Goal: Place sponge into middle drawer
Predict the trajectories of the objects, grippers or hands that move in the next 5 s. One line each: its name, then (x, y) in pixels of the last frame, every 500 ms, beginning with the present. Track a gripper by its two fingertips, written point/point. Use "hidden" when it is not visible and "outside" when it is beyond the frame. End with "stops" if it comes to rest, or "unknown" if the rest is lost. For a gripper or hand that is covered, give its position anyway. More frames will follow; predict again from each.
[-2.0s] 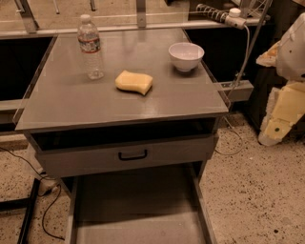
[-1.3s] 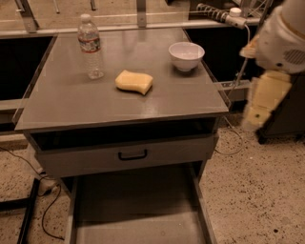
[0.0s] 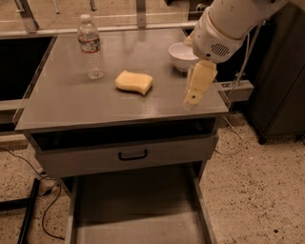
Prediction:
robot gripper with yellow fingers: (189, 107)/(184, 42) (172, 100)/(167, 40) (156, 93)/(155, 38) (148, 92)/(153, 44) (141, 95)/(149, 50) (135, 99)/(145, 57) (136, 104)/(146, 66) (135, 103)/(144, 70) (134, 98)/(139, 80) (134, 96)/(138, 82) (134, 95)/(137, 83)

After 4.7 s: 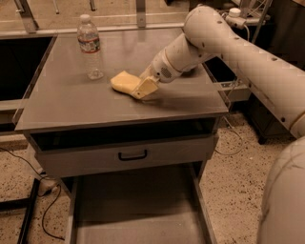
yellow sponge: (129, 84) (129, 84) (129, 84) (130, 83) (139, 87) (152, 100) (165, 124) (176, 151) (181, 173) (182, 188) (177, 189)
robot gripper with yellow fingers: (134, 95)/(137, 83) (134, 95)/(137, 83) (136, 95)/(139, 81) (138, 95)/(141, 79) (148, 101)/(151, 81) (162, 116)/(165, 91) (175, 142)/(176, 112) (185, 169)/(186, 139) (190, 193)/(192, 161) (192, 209)/(193, 177) (185, 207)/(187, 179)

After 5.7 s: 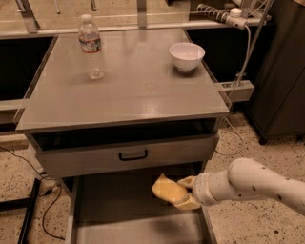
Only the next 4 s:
yellow sponge: (170, 190) (168, 193) (163, 197) (158, 203) (155, 210) (152, 218) stops
robot gripper with yellow fingers: (175, 205)/(178, 183) (174, 208)/(176, 186) (169, 211)/(171, 190) (164, 216)/(165, 195) (162, 222)/(161, 201) (160, 229)/(157, 208) (159, 231)/(155, 210) stops

